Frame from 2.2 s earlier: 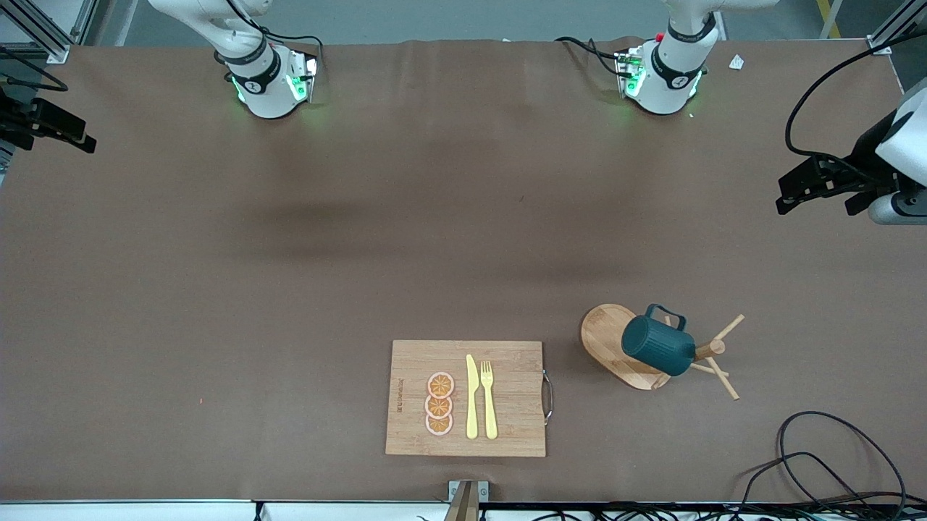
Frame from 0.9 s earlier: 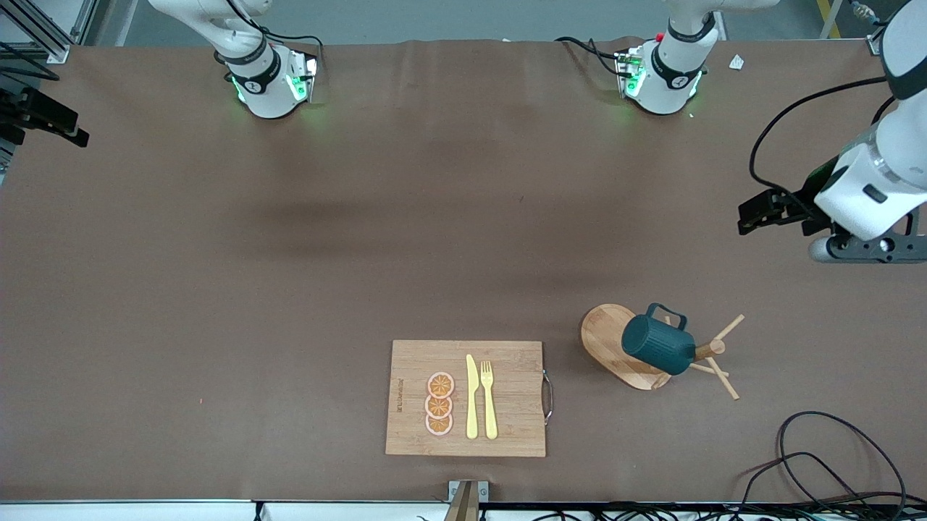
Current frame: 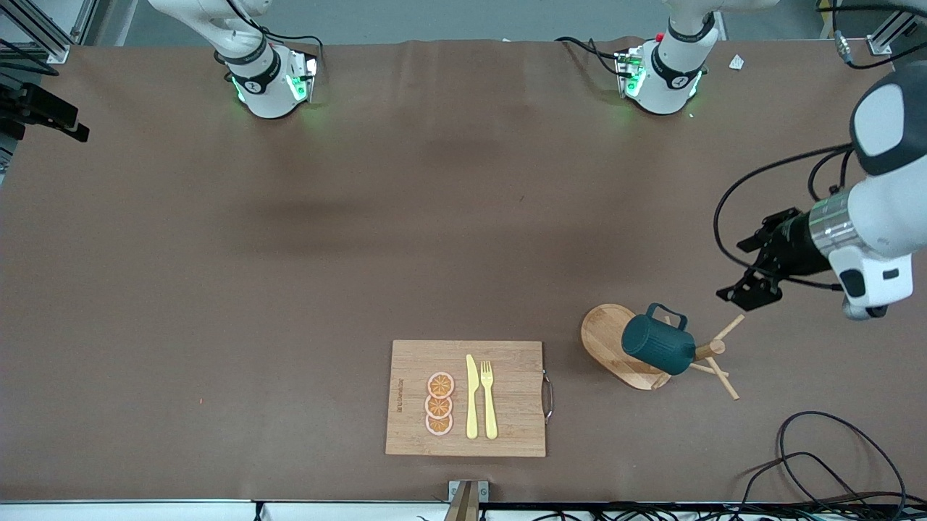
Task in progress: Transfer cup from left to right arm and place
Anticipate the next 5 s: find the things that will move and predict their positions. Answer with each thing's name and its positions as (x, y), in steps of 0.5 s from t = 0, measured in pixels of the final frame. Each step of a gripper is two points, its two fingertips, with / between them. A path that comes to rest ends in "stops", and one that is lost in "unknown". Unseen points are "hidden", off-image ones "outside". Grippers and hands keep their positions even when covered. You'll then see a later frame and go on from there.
dark teal mug: (658, 343) (658, 343) (657, 343) (655, 343) (641, 338) (613, 328) (585, 318) (513, 279) (437, 238) (397, 234) (397, 247)
robot's left gripper: (722, 299)/(739, 254) (700, 344)/(708, 297) (675, 364)/(683, 319) (655, 373)/(662, 330) (642, 370)/(650, 332) (636, 370)/(644, 332) (583, 347)/(591, 307) (489, 288)/(511, 256) (407, 239)/(444, 224) (373, 237)/(413, 237) (382, 257)/(417, 259)

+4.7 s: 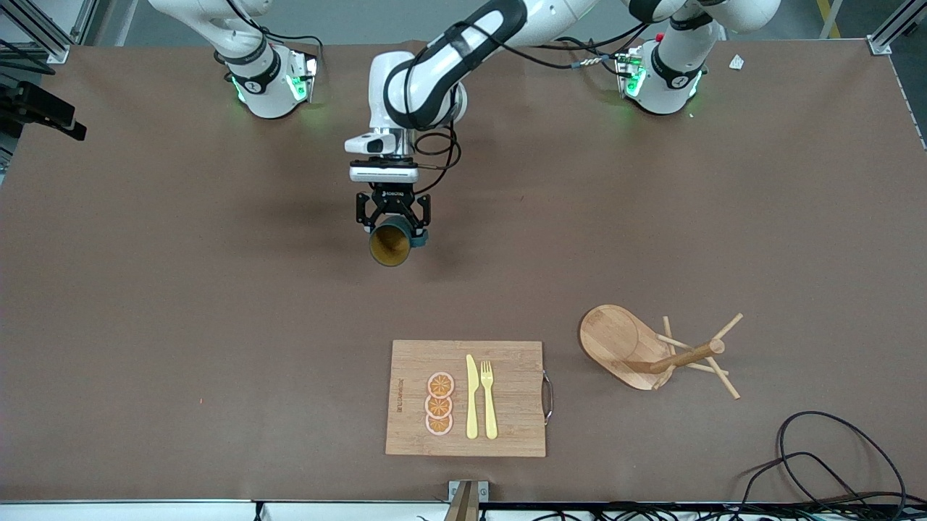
dark teal mug: (392, 240) (401, 253) (407, 260) (409, 256) stops
robot's left gripper: (376, 245)/(413, 247) (388, 265)/(422, 268) (395, 268)/(427, 271) (395, 264)/(427, 266) (392, 258)/(428, 259) (392, 244)/(428, 243) (387, 218)/(425, 211) (393, 202)/(438, 194) (471, 246)/(527, 248) (611, 265)/(676, 273) (718, 243)/(783, 249)
robot's right gripper: (23, 132)/(83, 135) (22, 132)/(82, 135) (24, 139)/(84, 142) (49, 178)/(101, 183) (68, 211)/(118, 218) (101, 230)/(147, 243) (114, 232)/(156, 252) (192, 220)/(220, 257) (289, 215)/(299, 259) (371, 207)/(370, 248) (400, 207)/(400, 245)

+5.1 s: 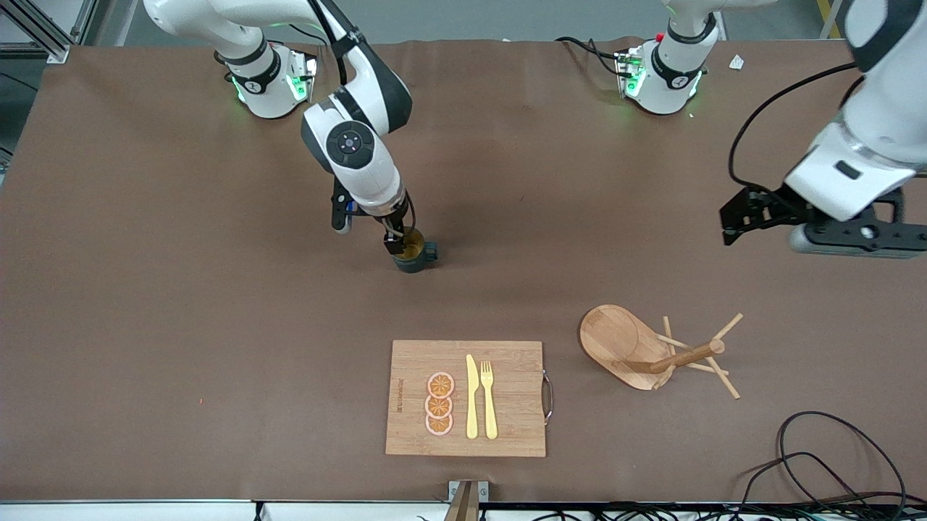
dark teal mug: (410, 250) (410, 250) (410, 250) (396, 246) (344, 249) (260, 248) (203, 252) (196, 262) (200, 273) stops
robot's left gripper: (729, 240)/(794, 244) (780, 229)/(845, 232) (792, 224)/(857, 225) (779, 225)/(844, 226) (781, 223)/(846, 224) stops
robot's right gripper: (402, 208)/(401, 245) (406, 212)/(406, 244) (407, 226)/(407, 237) (391, 229)/(392, 230) (331, 236)/(332, 237) (246, 247)/(248, 247) (173, 259)/(175, 258) (178, 278)/(179, 276) (187, 291)/(188, 289) (194, 291)/(195, 289) (190, 300)/(196, 277)

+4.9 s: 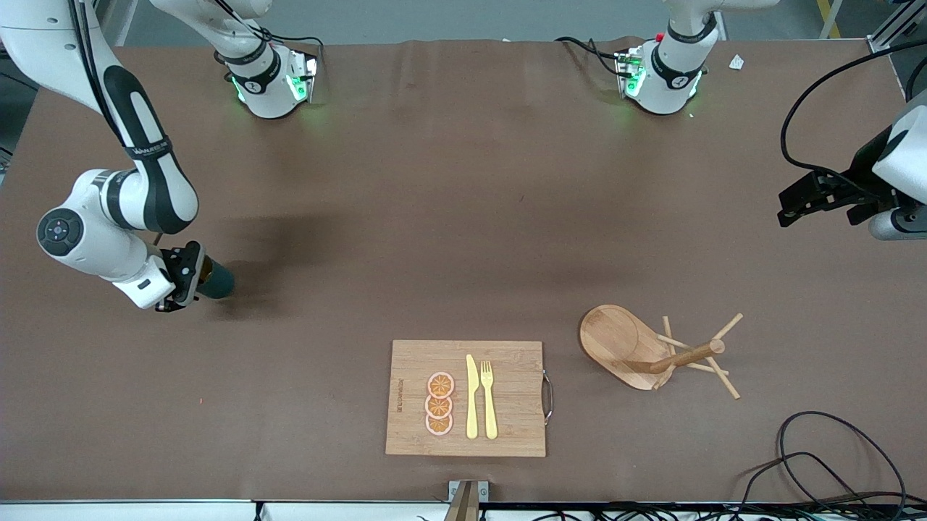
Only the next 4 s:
robot's right gripper: (192, 298)/(196, 282) (175, 297)/(193, 260) (155, 270)/(189, 242) (128, 248)/(173, 231) (96, 213)/(146, 214) (61, 194)/(116, 196) (38, 190)/(96, 192) (39, 158)/(98, 160) (31, 134)/(93, 135)

